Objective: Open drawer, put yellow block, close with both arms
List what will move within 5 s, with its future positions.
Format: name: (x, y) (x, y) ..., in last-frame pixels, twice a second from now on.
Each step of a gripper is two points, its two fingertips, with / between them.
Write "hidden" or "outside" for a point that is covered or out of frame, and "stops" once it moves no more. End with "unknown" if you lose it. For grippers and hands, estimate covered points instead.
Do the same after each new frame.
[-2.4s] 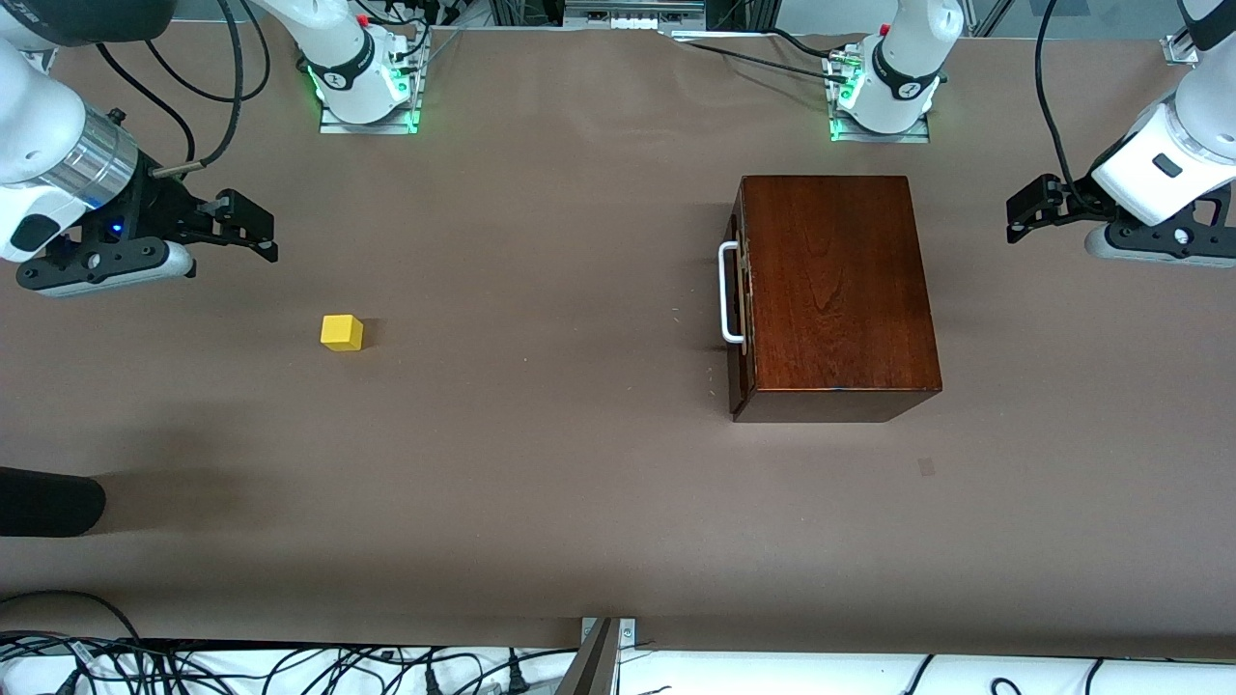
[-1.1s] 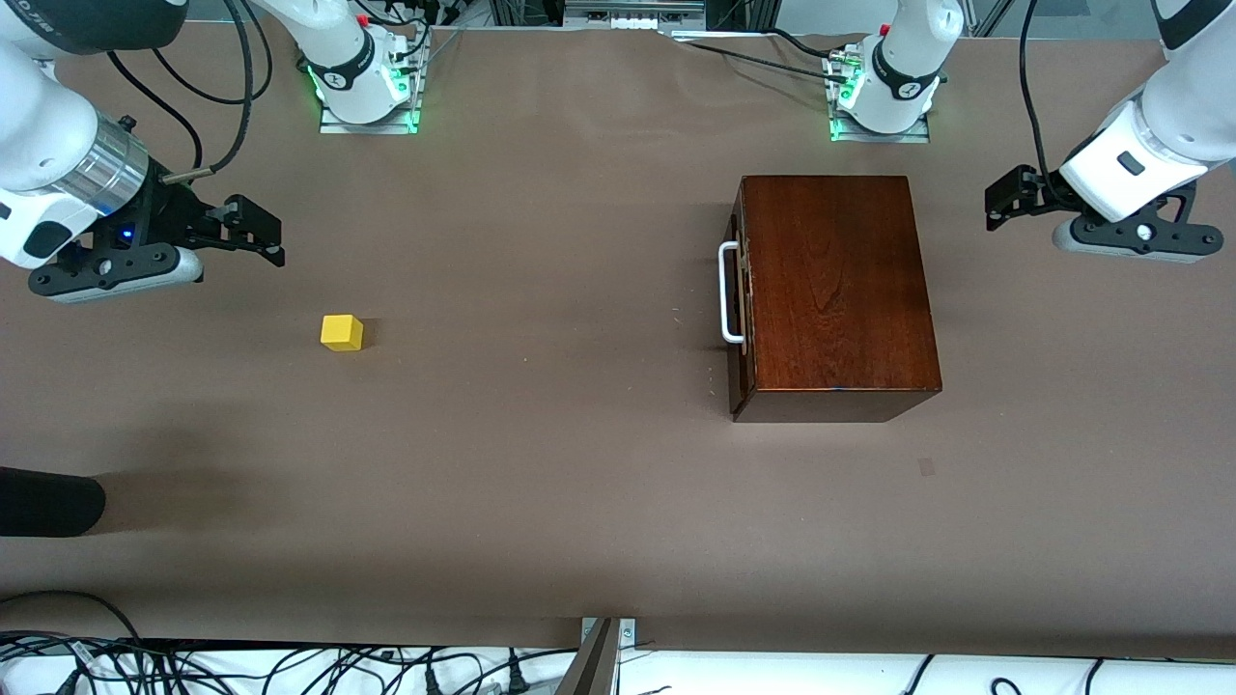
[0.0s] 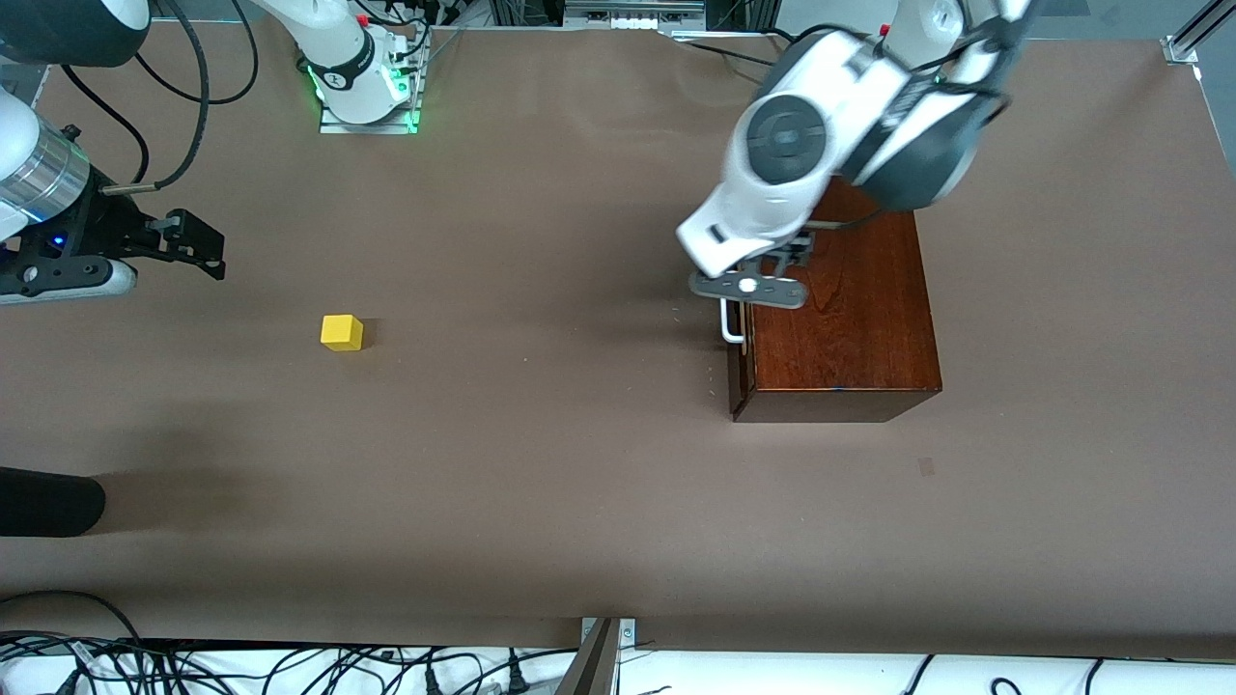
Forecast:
wooden drawer with white handle: (809, 293) (809, 293) (809, 293) (809, 293) (809, 293) (804, 293) (790, 293) (777, 293) (769, 293) (763, 293) (756, 293)
robot's left gripper: (712, 250)/(776, 259) (680, 280)/(739, 284) (681, 283)/(739, 285) (677, 287)/(733, 288) (677, 293)/(732, 292) (672, 295)/(726, 293) (655, 296)/(707, 292) (639, 297)/(692, 293) (627, 298)/(679, 294) stops
robot's right gripper: (137, 280)/(218, 273) (137, 281)/(218, 274) (138, 281)/(219, 275) (144, 293)/(224, 286) (159, 295)/(238, 288) (188, 286)/(261, 278) (188, 286)/(260, 278) (176, 286)/(250, 276) (171, 284)/(245, 274) (163, 283)/(237, 274) (198, 299)/(266, 293)

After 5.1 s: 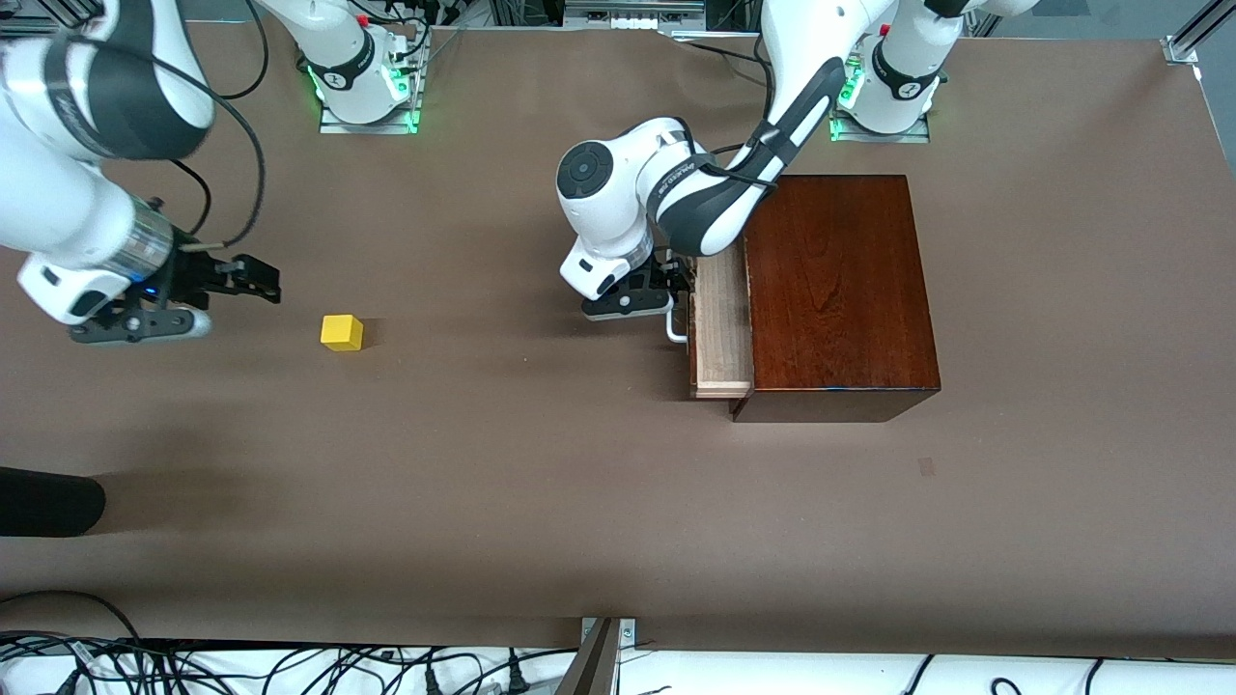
yellow block: (342, 332) (342, 332) (342, 332) (342, 332) (342, 332) (342, 332) (324, 335) (322, 347) (479, 298) (630, 240) (694, 219)
wooden drawer with white handle: (755, 293) (742, 293) (733, 293) stops
robot's left gripper: (620, 300)/(671, 294) (612, 300)/(664, 293) (594, 284)/(647, 277) (607, 257)/(666, 246) (760, 257)/(834, 252) (904, 249)/(984, 254) (986, 239)/(1065, 243) (1004, 232)/(1085, 232) (1004, 233)/(1084, 233) (1000, 233)/(1080, 233) (992, 232)/(1072, 233)
robot's right gripper: (209, 303)/(275, 298) (260, 323)/(318, 318) (287, 329)/(341, 326) (295, 334)/(347, 331) (304, 336)/(354, 335) (314, 333)/(360, 332) (314, 339)/(343, 336) (304, 354)/(339, 345) (475, 308)/(507, 287) (639, 251)/(658, 223) (704, 223)/(711, 196)

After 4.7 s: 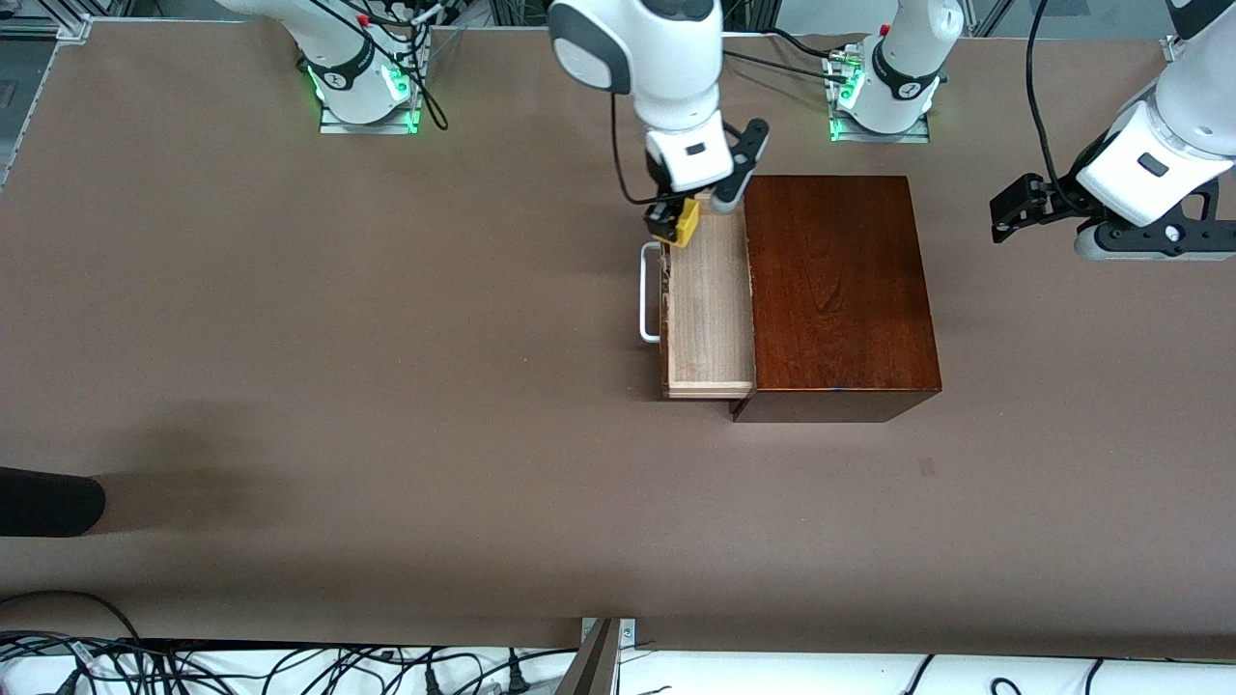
yellow block: (678, 222) (701, 218) (699, 233) (695, 252) (691, 269) stops
robot's left gripper: (999, 233)/(1078, 233) (991, 231)/(1071, 233) (982, 224)/(1062, 227) (982, 224)/(1062, 227) (982, 224)/(1062, 227) (981, 224)/(1062, 227) (984, 214)/(1065, 217) (957, 197)/(1034, 217) (868, 185)/(919, 232) (710, 181)/(747, 239) (620, 219)/(644, 277)
robot's right gripper: (670, 238)/(685, 210) (703, 229)/(707, 201) (703, 248)/(703, 222) (697, 268)/(695, 241) (696, 284)/(693, 258) (696, 298)/(693, 255) (684, 303)/(685, 254) (522, 324)/(555, 266) (364, 374)/(426, 316) (223, 341)/(294, 291) (162, 263)/(241, 228)

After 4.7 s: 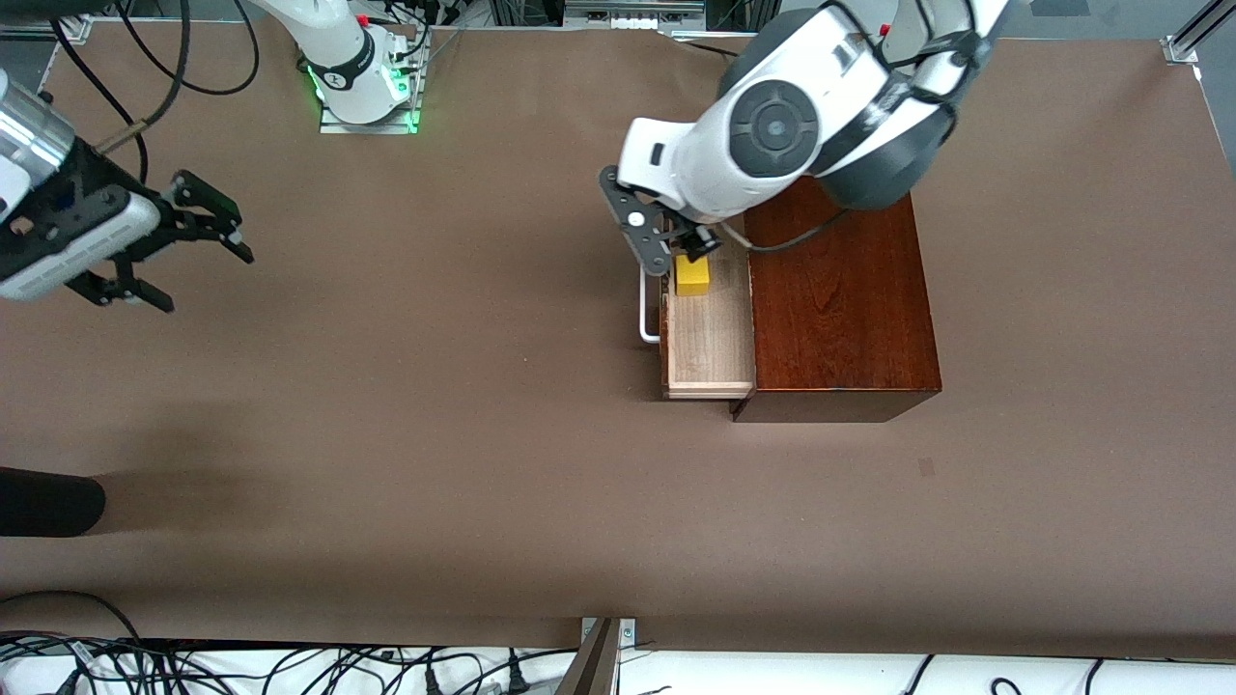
yellow block: (691, 274) (691, 274) (691, 274) (712, 274) (744, 274) hidden hidden hidden hidden hidden hidden
wooden drawer with white handle: (730, 293) (730, 293) (730, 293) (751, 293) (791, 293) (809, 293) stops
robot's left gripper: (648, 180)/(681, 239) (588, 247)/(601, 302) (594, 237)/(587, 287) (652, 238)/(646, 289) (704, 246)/(702, 300) (719, 254)/(718, 308) (723, 243)/(731, 301) (785, 240)/(815, 304) (932, 225)/(985, 285) (989, 242)/(1067, 276) (1040, 223)/(1118, 237)
robot's right gripper: (175, 306)/(248, 261) (163, 238)/(244, 215) (143, 241)/(226, 224) (118, 245)/(203, 231) (127, 259)/(209, 246) stops

